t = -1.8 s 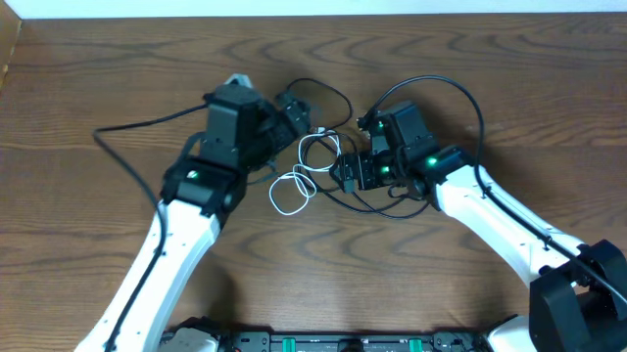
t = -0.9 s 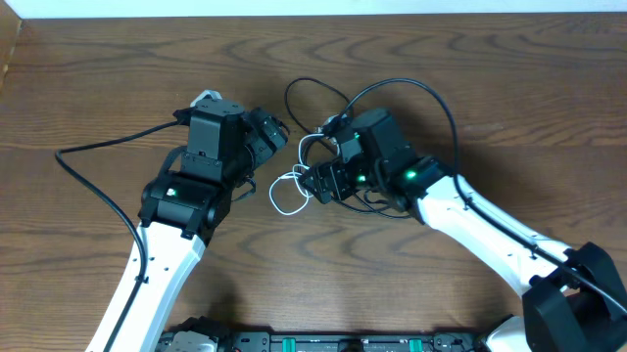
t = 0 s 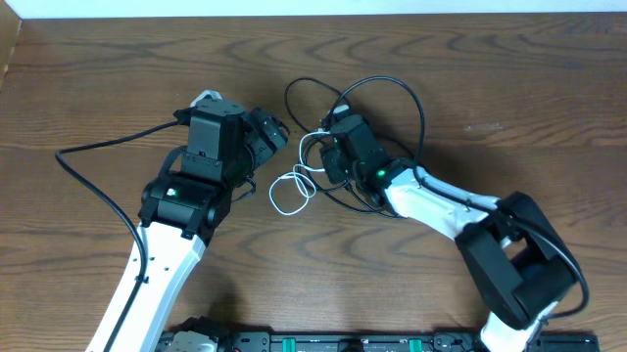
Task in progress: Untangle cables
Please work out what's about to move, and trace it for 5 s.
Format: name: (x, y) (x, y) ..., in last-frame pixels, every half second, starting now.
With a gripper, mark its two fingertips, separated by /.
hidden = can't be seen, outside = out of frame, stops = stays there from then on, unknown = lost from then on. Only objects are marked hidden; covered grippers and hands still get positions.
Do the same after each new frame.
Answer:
white cable: (307, 170) (329, 137) (359, 135) (359, 136) (360, 138) (361, 138) (356, 142) (352, 148) (347, 158) (308, 188) (308, 188)
black cable: (358, 159) (361, 148) (368, 142) (368, 142) (368, 143) (368, 143) (367, 144) (364, 145) (361, 145) (356, 153) (356, 153)
robot's left gripper: (240, 148)/(276, 119) (239, 157)/(275, 127) (238, 166)/(275, 136) (294, 141)/(329, 125) (307, 134)/(342, 122) (318, 117)/(346, 108) (317, 105)/(345, 98) (337, 121)/(367, 119) (277, 125)/(302, 121) (257, 127)/(282, 123) (233, 134)/(258, 125)
robot's right gripper: (326, 151)/(341, 145) (353, 99)/(353, 99) (384, 92)/(384, 92) (387, 92)/(387, 92) (383, 97)/(383, 97) (381, 100)/(381, 100) (382, 101)/(382, 101) (370, 107)/(370, 107) (400, 93)/(400, 93) (418, 104)/(421, 104) (337, 187)/(346, 179)

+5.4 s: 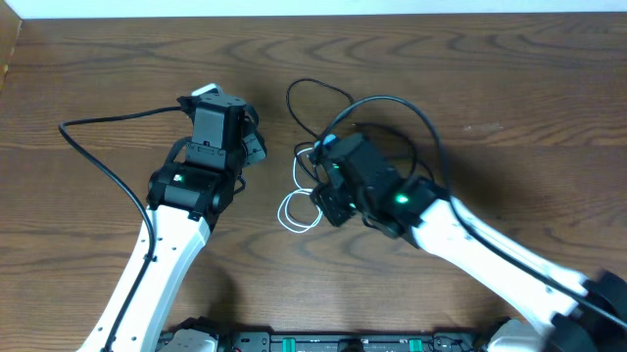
white cable: (308, 188) (304, 177) (300, 161) (315, 164) (315, 170) (315, 166) (321, 168) (316, 168) (311, 180) (314, 188) (321, 193)
robot's left gripper: (228, 138)/(252, 127) (227, 140)/(251, 130) (227, 145)/(251, 135) (228, 146)/(252, 135) (227, 146)/(251, 134) (237, 148)/(260, 136) (277, 157)/(298, 147) (262, 139)/(281, 124) (303, 128)/(322, 124) (318, 157)/(322, 158) (289, 175)/(291, 175)
robot's right gripper: (313, 196)/(330, 185) (325, 187)/(341, 180) (321, 152)/(321, 152) (341, 146)/(341, 146) (341, 152)/(341, 152) (340, 149)/(340, 149) (341, 146)/(341, 146) (342, 152)/(342, 152) (334, 173)/(334, 173) (339, 165)/(339, 165) (392, 103)/(392, 103)

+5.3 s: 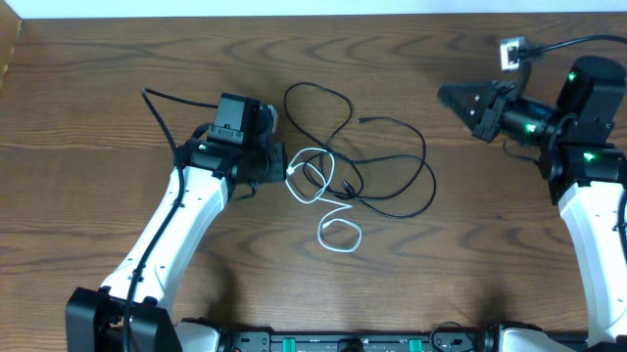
robot's left gripper: (281, 163)/(282, 163) (283, 167)/(286, 166) (263, 191)/(282, 181) (291, 195)/(309, 184) (296, 203)/(310, 195) (301, 204)/(302, 203) (305, 176)/(307, 175) (314, 169)/(316, 169) (335, 155)/(336, 155) (335, 141)/(337, 141) (254, 199)/(282, 181)
robot's right gripper: (439, 93)/(440, 93) (401, 154)/(405, 153) (402, 153)/(408, 152) (402, 153)/(409, 151) (401, 154)/(410, 151) (401, 154)/(413, 151) (366, 183)/(378, 177) (361, 187)/(371, 182) (358, 177)/(368, 172) (360, 167)/(370, 163) (365, 166)/(379, 163)

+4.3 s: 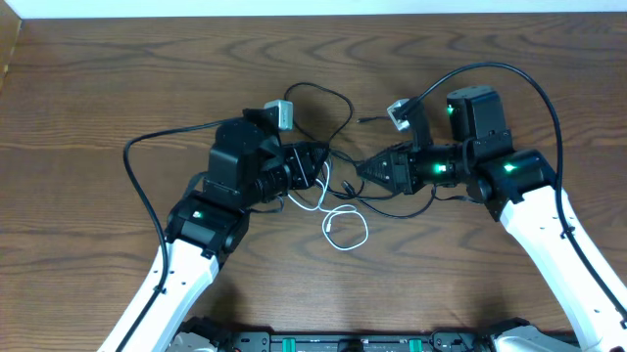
white cable: (327, 200) (327, 200) (327, 200) (329, 201) (332, 199) (330, 193) (326, 189) (332, 191) (328, 188) (328, 186) (334, 188)
robot's left gripper: (328, 148)/(330, 147) (272, 202)/(290, 193) (270, 203)/(295, 188) (292, 204)/(309, 194) (307, 195)/(308, 194) (311, 171)/(313, 170) (304, 166)/(305, 165) (304, 169)/(305, 167) (305, 162)/(306, 161) (305, 161)/(306, 161) (316, 151)/(317, 151)
robot's right gripper: (359, 169)/(368, 165) (364, 167)/(377, 164) (366, 166)/(380, 163) (366, 167)/(381, 164) (367, 169)/(381, 166) (366, 169)/(382, 166) (358, 172)/(373, 169) (355, 171)/(367, 171) (356, 168)/(368, 168) (356, 167)/(367, 167) (354, 161)/(366, 161)

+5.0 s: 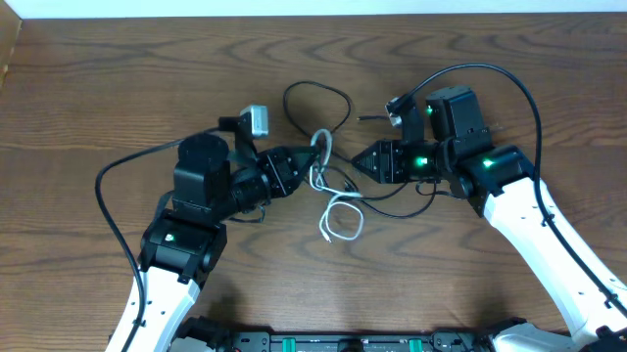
white cable: (334, 188) (340, 187) (366, 146) (399, 128) (400, 140) (391, 148) (381, 156) (410, 161) (394, 161) (409, 147) (509, 108)
black cable: (358, 155) (358, 154) (362, 149) (368, 145) (376, 149) (372, 147) (365, 143) (361, 136) (354, 137) stops
robot's left gripper: (316, 151)/(317, 151) (327, 155)/(328, 155) (327, 155)/(328, 155) (321, 155)/(334, 154) (334, 156)/(357, 138) (376, 165)/(379, 146) (349, 112)/(350, 111) (336, 77)/(337, 76) (300, 65)/(301, 65) (294, 100)/(295, 100) (291, 129)/(292, 128)
robot's right gripper: (354, 161)/(366, 161) (318, 152)/(324, 151) (408, 54)/(408, 54) (423, 62)/(423, 62) (413, 73)/(413, 73) (413, 83)/(413, 83) (402, 111)/(402, 111) (496, 149)/(496, 149) (450, 150)/(450, 150) (423, 128)/(423, 128) (602, 59)/(602, 59)

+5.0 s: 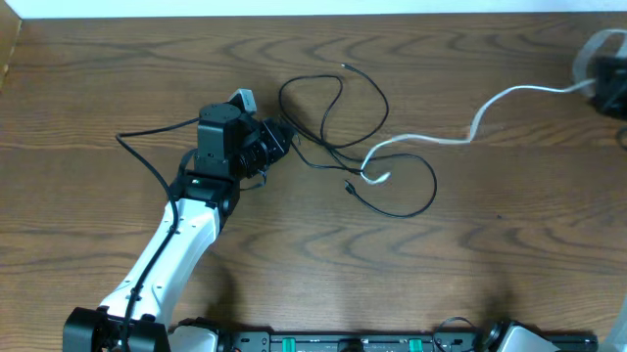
white cable: (509, 108) (539, 115) hidden (623, 208) (625, 171) (625, 172) (625, 173) (625, 174) (625, 174) (625, 174) hidden
robot's left gripper: (291, 129)/(292, 128) (291, 139)/(292, 138) (280, 143)/(281, 142) (253, 160)/(254, 159) (284, 161)/(285, 160) (286, 161)/(287, 160) (286, 161)/(287, 160) (299, 148)/(300, 148) (329, 81)/(329, 82) (330, 78)/(330, 78) (322, 107)/(324, 106)
robot's right gripper: (602, 59)/(602, 59) outside outside outside outside outside outside outside outside (598, 76)/outside (550, 98)/(584, 123)

